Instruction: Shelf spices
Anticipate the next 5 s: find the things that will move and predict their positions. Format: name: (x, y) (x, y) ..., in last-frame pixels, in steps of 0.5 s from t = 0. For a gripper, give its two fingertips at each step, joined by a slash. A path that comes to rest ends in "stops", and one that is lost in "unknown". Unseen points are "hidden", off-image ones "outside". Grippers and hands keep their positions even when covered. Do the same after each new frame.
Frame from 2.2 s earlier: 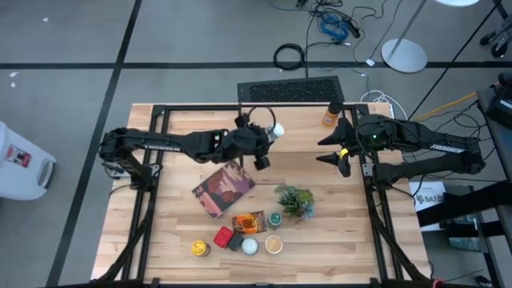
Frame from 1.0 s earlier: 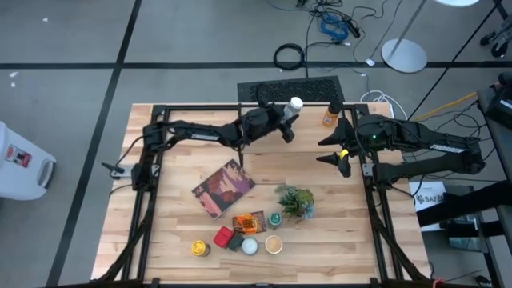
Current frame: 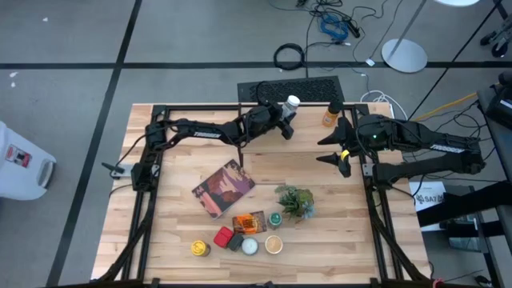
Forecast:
white-capped spice jar: (289, 108) (290, 114) (291, 121) (292, 128) stops
robot's left gripper: (288, 108)/(295, 115) (286, 115)/(293, 123) (288, 124)/(294, 131) (286, 128)/(294, 139) (287, 122)/(293, 135) (293, 107)/(299, 121) (279, 121)/(282, 136) (269, 127)/(272, 143) (266, 135)/(268, 151) stops
robot's right gripper: (317, 158)/(317, 144) (317, 158)/(317, 144) (317, 158)/(317, 144) (317, 159)/(318, 145) (317, 159)/(318, 145) (317, 158)/(317, 144) (308, 159)/(308, 144) (303, 140)/(303, 126) (303, 130)/(302, 117) (300, 134)/(297, 122) (298, 136)/(296, 127)

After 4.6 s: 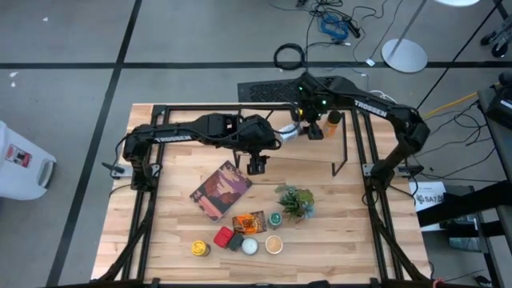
white-capped spice jar: (291, 131) (292, 132) (295, 134) (298, 138) (299, 138) (300, 140) (300, 141) (299, 140) stops
robot's left gripper: (267, 139)/(268, 156) (265, 136)/(267, 153) (272, 131)/(274, 147) (287, 132)/(291, 147) (287, 130)/(292, 145) (292, 137)/(296, 149) (293, 135)/(298, 151) (293, 131)/(299, 146) stops
robot's right gripper: (299, 135)/(296, 123) (299, 136)/(297, 128) (304, 138)/(301, 129) (308, 142)/(305, 133) (309, 139)/(306, 129) (313, 143)/(310, 133) (313, 144)/(310, 134) (310, 145)/(306, 135) (306, 143)/(303, 132) (305, 146)/(301, 134) (309, 141)/(307, 129)

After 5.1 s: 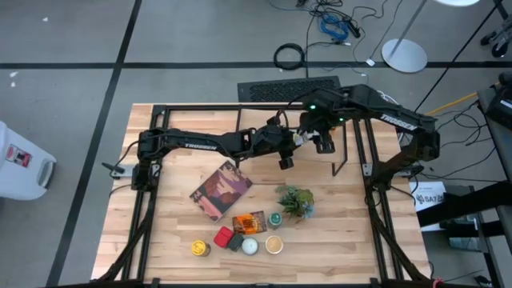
white-capped spice jar: (301, 137) (295, 130) (290, 123) (284, 117) (288, 121) (295, 127) (298, 127) (300, 131) stops
robot's left gripper: (296, 133)/(299, 143) (295, 126)/(299, 137) (289, 118)/(293, 130) (279, 112)/(283, 123) (284, 117)/(288, 129) (292, 125)/(294, 137) (295, 125)/(297, 138) (297, 129)/(299, 142) stops
robot's right gripper: (310, 140)/(308, 127) (314, 133)/(314, 119) (310, 134)/(310, 121) (318, 127)/(319, 113) (308, 131)/(309, 118) (310, 132)/(310, 117) (306, 133)/(305, 118) (304, 134)/(302, 118) (302, 134)/(300, 118) stops

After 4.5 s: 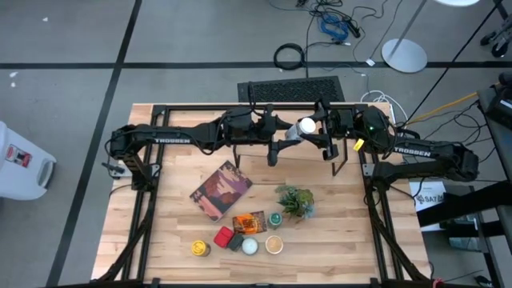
white-capped spice jar: (301, 130) (302, 130) (304, 131) (304, 132) (303, 136) (301, 137) (296, 135) (291, 134) (285, 134) stops
robot's left gripper: (298, 130)/(300, 142) (297, 128)/(300, 144) (293, 128)/(296, 144) (272, 123)/(275, 140) (251, 140)/(253, 158) (248, 154)/(251, 170) (250, 165)/(252, 181) (250, 167)/(253, 183) stops
robot's right gripper: (301, 132)/(299, 120) (301, 131)/(299, 119) (304, 131)/(303, 119) (305, 133)/(303, 121) (300, 137)/(299, 126) (298, 138)/(298, 128) (296, 135)/(297, 126) (285, 134)/(287, 125) (279, 134)/(280, 125) (278, 135)/(279, 126) (279, 138)/(281, 128)

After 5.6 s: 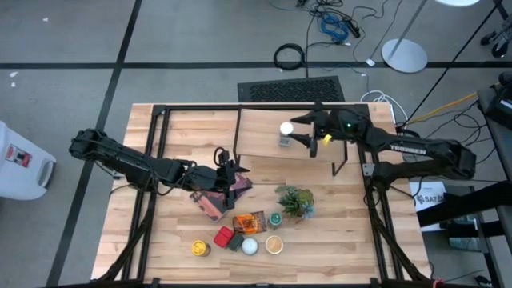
robot's left gripper: (250, 171)/(252, 187) (250, 171)/(252, 187) (250, 173)/(252, 190) (242, 190)/(241, 206) (222, 202)/(220, 218) (208, 221)/(206, 237) (196, 235)/(195, 252) (192, 243)/(191, 260) (195, 242)/(196, 259) (201, 235)/(203, 251) (206, 231)/(209, 247)
robot's right gripper: (288, 133)/(290, 120) (299, 130)/(301, 116) (304, 141)/(303, 126) (303, 160)/(300, 145) (299, 182)/(294, 167) (294, 195)/(288, 181) (292, 204)/(284, 190) (293, 206)/(285, 192) stops

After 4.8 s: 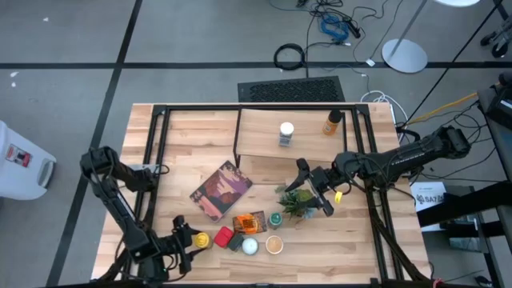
yellow-capped spice jar: (203, 241) (205, 237) (205, 236) (204, 234) (204, 230) (207, 223) (216, 203) (237, 189) (256, 184) stops
robot's left gripper: (204, 233)/(207, 249) (209, 230)/(212, 244) (209, 230)/(212, 243) (208, 226)/(211, 240) (207, 223)/(211, 236) (212, 214)/(216, 228) (217, 191)/(223, 204) (243, 180)/(247, 196) (264, 174)/(264, 191) (266, 177)/(265, 194) (266, 179)/(264, 195)
robot's right gripper: (293, 208)/(285, 193) (293, 208)/(285, 194) (293, 208)/(285, 194) (293, 208)/(285, 194) (294, 211)/(286, 196) (294, 211)/(286, 196) (292, 208)/(285, 193) (289, 200)/(283, 183) (281, 195)/(277, 177) (265, 192)/(262, 175) (258, 192)/(255, 178)

